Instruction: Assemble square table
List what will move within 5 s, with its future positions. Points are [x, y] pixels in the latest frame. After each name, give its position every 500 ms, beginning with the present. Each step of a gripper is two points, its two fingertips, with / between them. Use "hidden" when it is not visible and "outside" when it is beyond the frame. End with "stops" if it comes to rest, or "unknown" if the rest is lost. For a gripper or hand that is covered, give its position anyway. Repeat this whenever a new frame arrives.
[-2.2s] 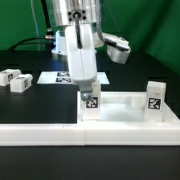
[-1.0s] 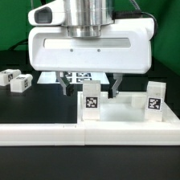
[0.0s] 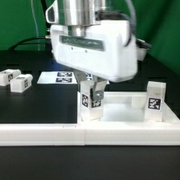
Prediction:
robot gripper: [85, 93]/[96, 100] [89, 94]/[86, 102] [82, 95]/[96, 103] [73, 96]/[102, 100] [68, 98]/[105, 97] [74, 96]/[96, 99] [83, 94]/[91, 102] [91, 95]/[86, 103] [92, 94]/[83, 102] [95, 79]/[80, 91] [109, 63]/[96, 75]

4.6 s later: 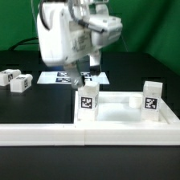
white square tabletop: [121, 113] [121, 113] [121, 113] [121, 113] [121, 113] [121, 113] [121, 113] [121, 113] [121, 113] [100, 109] [92, 105]
white table leg: [88, 102] [88, 102] [88, 102] [88, 102] [88, 102] [88, 102] [88, 103] [88, 103] [88, 102] [75, 102] [83, 98]
white table leg: [152, 103] [152, 103] [152, 103] [152, 103] [152, 103] [152, 103] [152, 103] [152, 103] [152, 103] [136, 98] [127, 91]
robot gripper: [95, 75]/[79, 88] [113, 60]/[100, 71] [119, 61]/[112, 72] [115, 72]/[112, 83] [110, 84]/[108, 96] [110, 94]/[109, 107] [110, 99]/[110, 106] [111, 100]/[111, 105] [112, 100]/[112, 105] [90, 95]/[91, 98] [74, 94]/[77, 96]

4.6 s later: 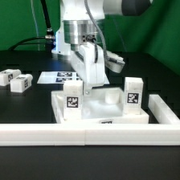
white square tabletop: [96, 108] [91, 105] [87, 102] [82, 100] [80, 98] [78, 98] [81, 99] [89, 103] [98, 106] [112, 107] [122, 109]
white table leg: [73, 102] [85, 98] [97, 94] [107, 90] [110, 85] [112, 80] [113, 78] [115, 77] [117, 78] [131, 79] [141, 81]
white table leg: [133, 97] [126, 90] [118, 82] [109, 75] [95, 72] [84, 69] hidden hidden [68, 78] [80, 79] [89, 81]
robot gripper: [85, 93]/[87, 96] [71, 94]/[75, 96] [57, 94]/[63, 96] [46, 95]/[53, 96] [45, 98]/[50, 98] [48, 101]/[51, 101] [66, 107]/[66, 108] [87, 112]/[86, 115] [102, 115]/[102, 118] [116, 113]/[116, 116] [124, 113]/[126, 118]

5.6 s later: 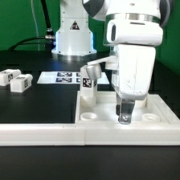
robot gripper: [121, 115]/[125, 123] [120, 115]/[124, 125] [106, 100]/[105, 108] [88, 81]/[73, 83] [81, 82]/[55, 82] [56, 78]/[19, 78] [46, 77]/[7, 77] [39, 77]/[2, 76] [37, 77]/[3, 77] [33, 79]/[2, 79] [34, 80]/[4, 80]

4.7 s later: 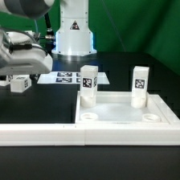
white table leg: [22, 83] [22, 83] [22, 83] [23, 83] [23, 73] [18, 65] [12, 45] [28, 41] [66, 48] [96, 57] [121, 66]
robot gripper: [34, 80]/[3, 80] [35, 80]/[5, 80] [34, 80]/[9, 80] [31, 80]/[16, 80] [30, 71]/[17, 71] [25, 63]/[10, 63] [20, 43]/[2, 43] [39, 39]/[17, 38] [79, 43]/[56, 42] [108, 52]/[85, 51] [134, 61]/[110, 62]

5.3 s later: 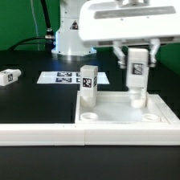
white table leg: [137, 72] [153, 80] [152, 84] [153, 89] [159, 92] [157, 95] [157, 98] [157, 98] [156, 98] [154, 98] [154, 98]
robot gripper: [150, 67]/[125, 68] [165, 74]/[141, 75] [164, 78]/[140, 78] [165, 84]/[141, 84] [172, 86]/[147, 87] [173, 90]/[143, 91] [177, 93]/[136, 94] [177, 91]/[131, 92] [177, 89]/[128, 90] [178, 91]/[131, 91] [178, 94]/[136, 93]

